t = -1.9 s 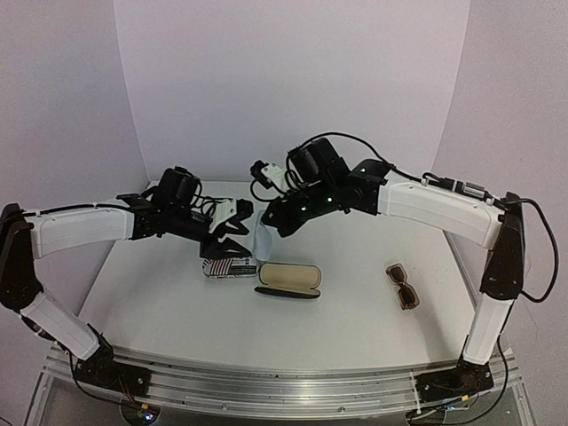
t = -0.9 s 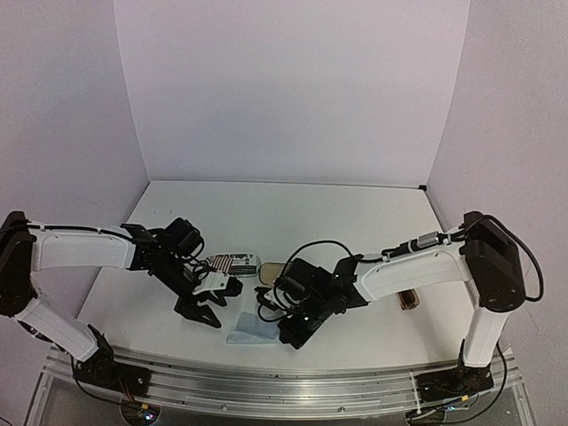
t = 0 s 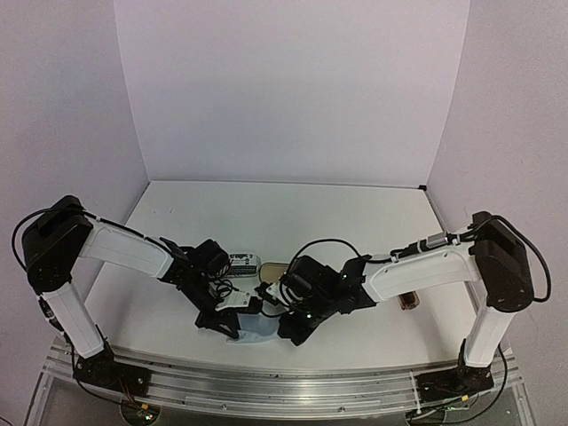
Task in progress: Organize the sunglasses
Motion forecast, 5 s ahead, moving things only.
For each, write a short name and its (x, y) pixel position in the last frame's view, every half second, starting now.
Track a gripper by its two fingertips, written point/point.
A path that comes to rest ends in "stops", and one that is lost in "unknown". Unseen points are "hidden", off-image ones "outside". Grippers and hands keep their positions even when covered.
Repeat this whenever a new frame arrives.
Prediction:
light blue cleaning cloth: (255, 329) (255, 328) (256, 309) (268, 282) (280, 271) (287, 284) (291, 287) (295, 290) (300, 293) stops
black glasses case with beige lining: (288, 280) (288, 280) (288, 280) (288, 280) (288, 280) (288, 281) (292, 282) (297, 284) (302, 288) stops
robot's left gripper: (238, 330)/(237, 335) (237, 324)/(237, 325) (240, 300)/(240, 301) (248, 268)/(248, 268) (261, 267)/(261, 268) (262, 278)/(261, 278) (266, 282)/(265, 289) (269, 283)/(265, 299) (275, 274)/(267, 294) (272, 273)/(265, 292) (263, 272)/(258, 290)
robot's right gripper: (280, 335)/(280, 335) (281, 332)/(281, 332) (282, 307)/(282, 307) (296, 265)/(297, 264) (307, 263)/(307, 263) (306, 287)/(306, 287) (312, 300)/(312, 300) (309, 307)/(310, 307) (304, 306)/(312, 298) (289, 275)/(293, 273) (290, 276)/(290, 276)

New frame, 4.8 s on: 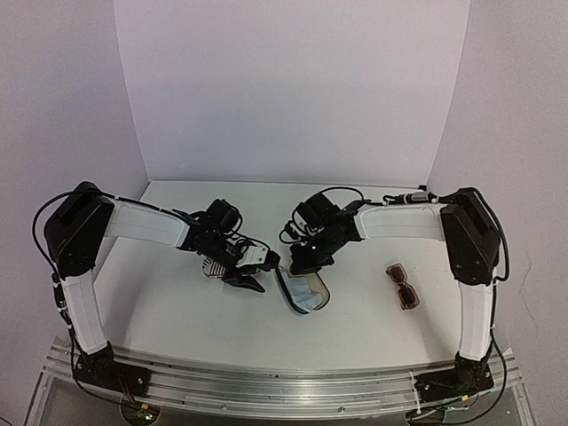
brown sunglasses: (402, 287) (402, 287) (402, 287) (402, 287) (402, 287) (402, 287) (395, 275) (386, 258) (374, 243) (346, 254) (317, 265)
robot's left gripper: (268, 270)/(263, 288) (261, 271)/(257, 290) (266, 270)/(258, 290) (268, 278)/(261, 295) (266, 276)/(260, 295) (263, 257)/(262, 275) (263, 257)/(262, 274) (262, 256)/(262, 274) (256, 251)/(256, 269) (253, 249)/(259, 261) (265, 266)/(268, 271)
robot's right gripper: (293, 273)/(293, 273) (281, 282)/(281, 282) (272, 287)/(272, 287) (272, 274)/(273, 273) (385, 244)/(411, 245) (398, 278)/(414, 277) (401, 287)/(411, 286) (401, 281)/(402, 281) (361, 241)/(361, 241) (300, 258)/(300, 258) (302, 270)/(302, 270)

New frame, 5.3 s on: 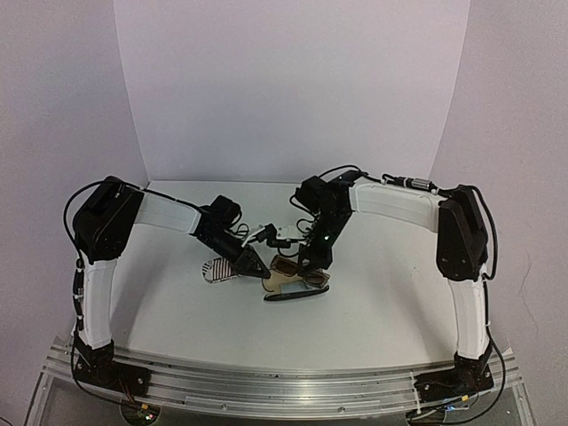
light blue cleaning cloth: (304, 285) (297, 300) (294, 306) (291, 312) hidden hidden (292, 309) (289, 310) (287, 314) (286, 314) (282, 314)
black glasses case with beige lining: (295, 281) (292, 293) (290, 298) (288, 303) (284, 301) (284, 297) (285, 297) (285, 300) (285, 303) (284, 303) (280, 306)
brown sunglasses: (300, 272) (297, 288) (292, 299) (286, 311) (281, 311) (284, 304) (285, 297) (285, 301) (284, 309) (282, 309) (277, 310)
robot's right gripper: (300, 276)/(300, 275) (299, 292)/(299, 291) (290, 305)/(290, 304) (288, 314)/(288, 314) (284, 321)/(284, 312) (285, 315)/(289, 304) (279, 304)/(285, 292) (281, 302)/(282, 301) (279, 309)/(279, 309) (275, 313)/(281, 304) (274, 307)/(283, 295)

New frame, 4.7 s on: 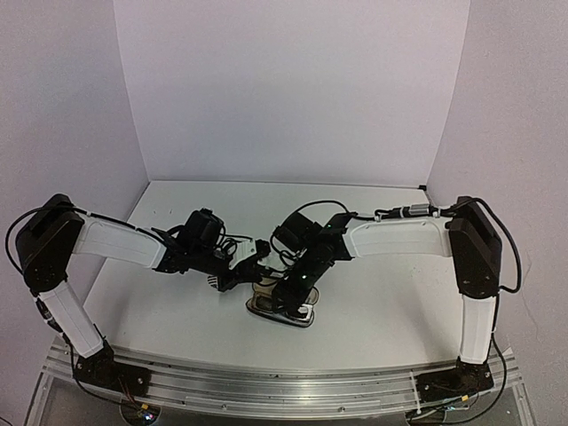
light blue cleaning cloth: (286, 312) (280, 315) (274, 318) (269, 321) (272, 318) (275, 315) (280, 313) (284, 316) stops
black glasses case with beige lining: (283, 303) (278, 307) (272, 312) (267, 317) (273, 311) (278, 306) (283, 304) stops
brown sunglasses: (280, 307) (275, 312) (270, 316) (265, 320) (269, 315) (274, 310) (279, 307) (283, 310) stops
robot's left gripper: (259, 278)/(259, 278) (257, 274)/(257, 275) (249, 287)/(249, 288) (249, 285)/(249, 286) (249, 284)/(249, 285) (251, 269)/(251, 288) (253, 295)/(248, 314) (256, 302)/(254, 306) stops
robot's right gripper: (274, 310)/(282, 298) (278, 307)/(286, 294) (275, 275)/(284, 265) (271, 301)/(282, 293) (273, 307)/(275, 305) (288, 297)/(290, 296) (294, 293)/(295, 291) (297, 295)/(298, 294) (297, 296)/(299, 295) (284, 297)/(289, 293) (272, 298)/(281, 293)

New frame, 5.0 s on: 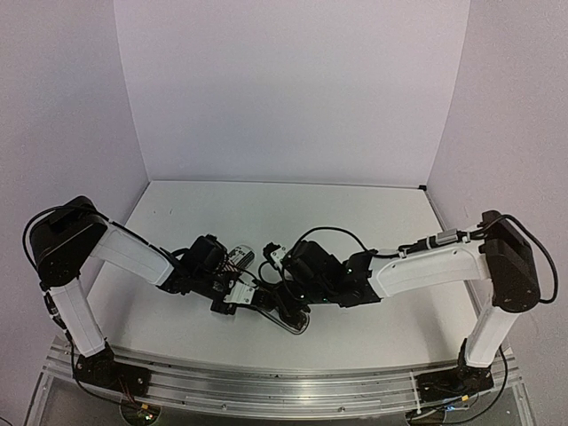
robot's left gripper: (256, 304)/(256, 306) (257, 303)/(256, 304) (262, 291)/(262, 292) (260, 294)/(260, 295) (264, 305)/(263, 309) (273, 322)/(271, 327) (287, 311)/(285, 317) (298, 278)/(290, 312) (273, 252)/(281, 280) (230, 249)/(247, 273) (237, 261)/(243, 276)
robot's right gripper: (271, 298)/(280, 292) (273, 299)/(283, 293) (268, 320)/(280, 313) (270, 317)/(284, 308) (313, 302)/(319, 303) (300, 308)/(302, 308) (296, 286)/(302, 286) (314, 252)/(329, 253) (309, 257)/(328, 256) (304, 275)/(323, 254) (301, 280)/(319, 258)

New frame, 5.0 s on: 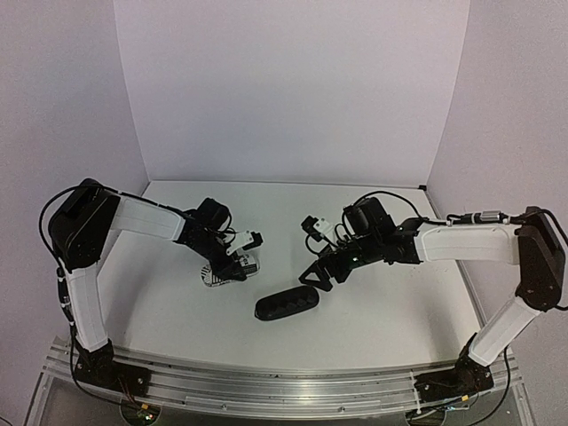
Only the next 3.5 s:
flag-print striped glasses case: (231, 270) (236, 269) (280, 265) stops
robot's left gripper: (237, 263)/(242, 278) (246, 263)/(246, 279) (289, 259)/(291, 275) (290, 258)/(293, 276) (290, 258)/(293, 279) (290, 257)/(293, 279) (291, 256)/(293, 279) (286, 254)/(286, 280)
robot's right gripper: (301, 280)/(319, 258) (304, 286)/(321, 263) (311, 303)/(329, 281) (294, 297)/(312, 281) (291, 304)/(307, 290) (293, 307)/(310, 293) (297, 304)/(315, 291) (300, 289)/(321, 275)

